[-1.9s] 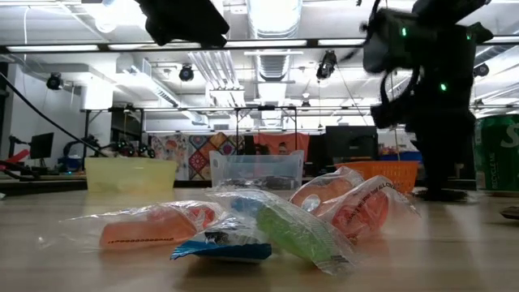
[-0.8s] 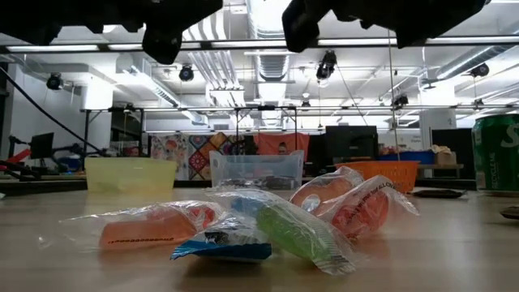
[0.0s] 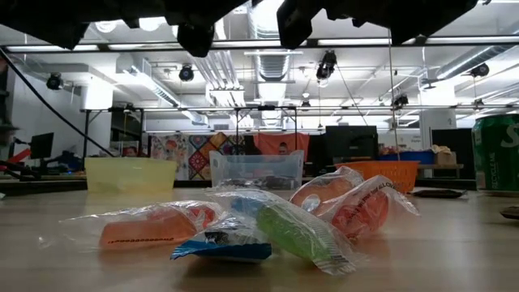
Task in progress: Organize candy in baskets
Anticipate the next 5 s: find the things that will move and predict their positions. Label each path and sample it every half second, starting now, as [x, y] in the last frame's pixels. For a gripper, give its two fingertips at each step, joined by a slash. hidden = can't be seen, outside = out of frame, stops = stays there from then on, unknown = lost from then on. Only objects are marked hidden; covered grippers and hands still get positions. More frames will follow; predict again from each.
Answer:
brown chocolate bar: hidden [241, 3] [250, 22] [258, 40] [268, 77] [278, 142] [275, 174] [274, 179] stops
red gummy in clear wrapper: [187, 216] [187, 216] [187, 216] [187, 216] [187, 216] [187, 216] [187, 216] [187, 216] [187, 216] [190, 214] [184, 198]
robot's left gripper: outside [251, 38]/[251, 37] [271, 31]/[271, 30] [268, 34]/[270, 32] [204, 89]/[207, 84] [101, 151]/[107, 151] [69, 168]/[72, 168] [89, 124]/[79, 115] [173, 165]/[155, 169] [179, 210]/[164, 219] [168, 213]/[167, 214]
robot's right gripper: outside outside/[248, 10] outside/[247, 21] [248, 13]/[248, 14] [268, 96]/[268, 96] [276, 137]/[279, 138] [272, 133]/[279, 136] [275, 89]/[275, 100] [330, 83]/[323, 101] [335, 84]/[328, 101] [331, 91]/[324, 106]

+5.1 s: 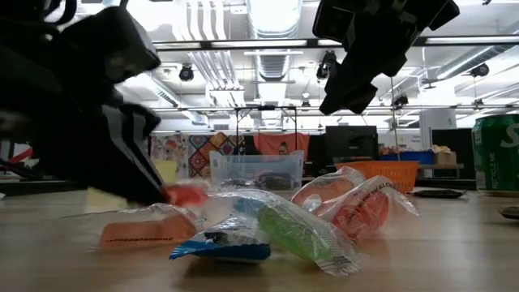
brown chocolate bar: [438, 194] [438, 194] [438, 194] [438, 194] [438, 194] [438, 194] [438, 194] [438, 194] [437, 194] [431, 190] [387, 156]
red gummy in clear wrapper: [182, 195] [149, 132] [135, 122] [133, 152] hidden hidden hidden hidden hidden hidden hidden
robot's left gripper: [165, 201]/[164, 201] [139, 123]/[139, 123] [130, 121]/[130, 121] [127, 149]/[128, 150] [132, 147]/[137, 149] [178, 101]/[180, 98] [190, 71]/[191, 65] [193, 81]/[194, 77] [196, 81]/[197, 77] [203, 72]/[204, 67] [217, 80]/[219, 75]
robot's right gripper: [331, 95]/[324, 110] [345, 122]/[341, 132] [348, 129]/[345, 137] [351, 131]/[347, 139] [380, 145]/[378, 152] [446, 161]/[448, 165] [442, 165]/[446, 163] [424, 175]/[429, 171] [441, 196]/[441, 189] [439, 199]/[439, 198] [390, 159]/[390, 159]

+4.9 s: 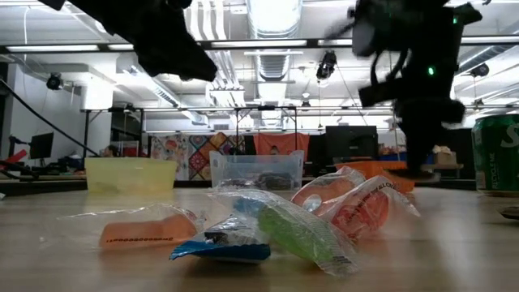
brown chocolate bar: [412, 174] [288, 80] [272, 112] [276, 176] stops
blue candy in clear wrapper: [248, 207] [248, 207] [248, 207] [248, 207] [248, 207] [248, 207] [248, 207] [247, 207] [247, 207] [251, 200] [272, 163]
robot's left gripper: [212, 78]/[214, 72] [222, 81]/[224, 75] [215, 71]/[215, 64] [211, 66]/[209, 57] [216, 85]/[214, 80] [219, 117]/[207, 117] [241, 113]/[218, 121] [266, 143]/[244, 154] [261, 202]/[234, 213] [247, 214]/[240, 218] [255, 173]/[255, 174]
robot's right gripper: [411, 172]/[411, 172] [287, 80]/[287, 80] [272, 112]/[272, 112] [268, 127]/[273, 128] [259, 85]/[264, 93] [303, 47]/[300, 61] [352, 54]/[345, 72] [361, 58]/[353, 76] [364, 61]/[356, 79] [364, 61]/[356, 79] [339, 78]/[335, 91]

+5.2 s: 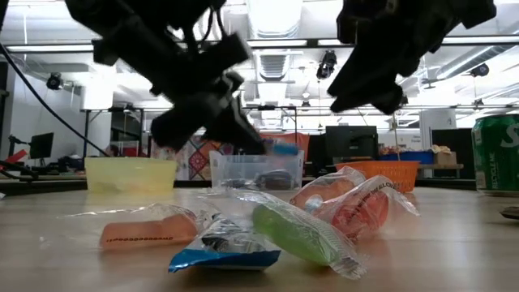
blue candy in clear wrapper: [281, 148] [304, 119] [313, 107] [313, 106] [315, 99] [330, 93] [337, 107] [354, 143] hidden hidden hidden
robot's left gripper: [261, 147]/[261, 148] [284, 116]/[284, 116] [291, 107]/[291, 107] [291, 105]/[291, 105] [295, 98]/[295, 98] [300, 89]/[300, 91] [268, 83]/[267, 93] [204, 96]/[203, 94] [163, 130]/[165, 131] [117, 138]/[125, 142] [2, 173]/[18, 183]
robot's right gripper: [331, 97]/[332, 111] [311, 97]/[316, 120] [308, 95]/[311, 113] [306, 100]/[308, 111] [301, 92]/[307, 120] [301, 90]/[302, 102] [317, 113]/[318, 118] [357, 153]/[360, 154] [366, 169]/[374, 169] [364, 163]/[372, 163] [358, 151]/[366, 152]

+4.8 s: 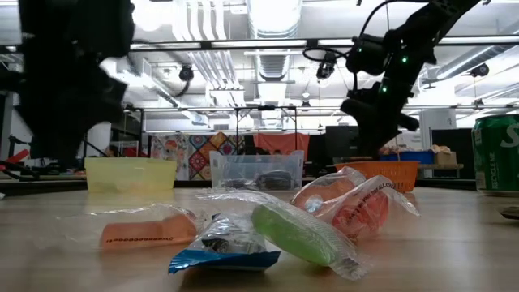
white and blue Hershey's bar: hidden hidden hidden [52, 200] [52, 200] [52, 200] [56, 198] [66, 195] [89, 191] [105, 201] [105, 201]
robot's left gripper: [51, 158]/[64, 166] outside outside [82, 164]/[83, 164] [102, 114]/[99, 118] [74, 162]/[74, 167] [52, 198]/[56, 207] [55, 197]/[56, 197] [96, 131]/[96, 131] [96, 132]/[96, 132] [85, 132]/[85, 132]
robot's right gripper: [360, 154]/[368, 154] [357, 151]/[364, 152] [356, 151]/[364, 152] [356, 151]/[364, 152] [355, 151]/[363, 152] [350, 148]/[357, 150] [348, 147]/[355, 149] [347, 146]/[354, 148] [313, 118]/[318, 127] [301, 98]/[300, 107] [296, 95]/[296, 104]

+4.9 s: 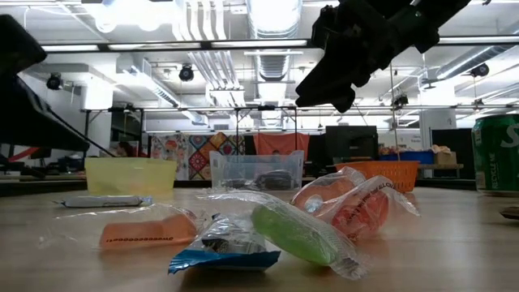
white and blue Hershey's bar: [105, 201] [105, 201] [105, 200] [105, 199] [106, 199] [106, 201] [106, 202] [107, 202] [115, 199] [130, 183] [139, 153]
robot's left gripper: [85, 147]/[85, 147] [109, 115]/[109, 115] [110, 169]/[93, 167] [101, 195]/[81, 203] [100, 199]/[87, 207] [98, 190]/[96, 190] [102, 165]/[97, 164] [102, 190]/[86, 187] [105, 213]/[96, 217] [106, 204]/[105, 204] [128, 156]/[127, 156]
robot's right gripper: [297, 94]/[296, 104] [293, 95]/[294, 104] [293, 95]/[294, 104] [291, 95]/[293, 105] [287, 89]/[289, 99] [285, 87]/[288, 97] [285, 85]/[288, 95] [285, 80]/[287, 91] [285, 80]/[287, 91] [283, 80]/[287, 92] [253, 111]/[258, 121]

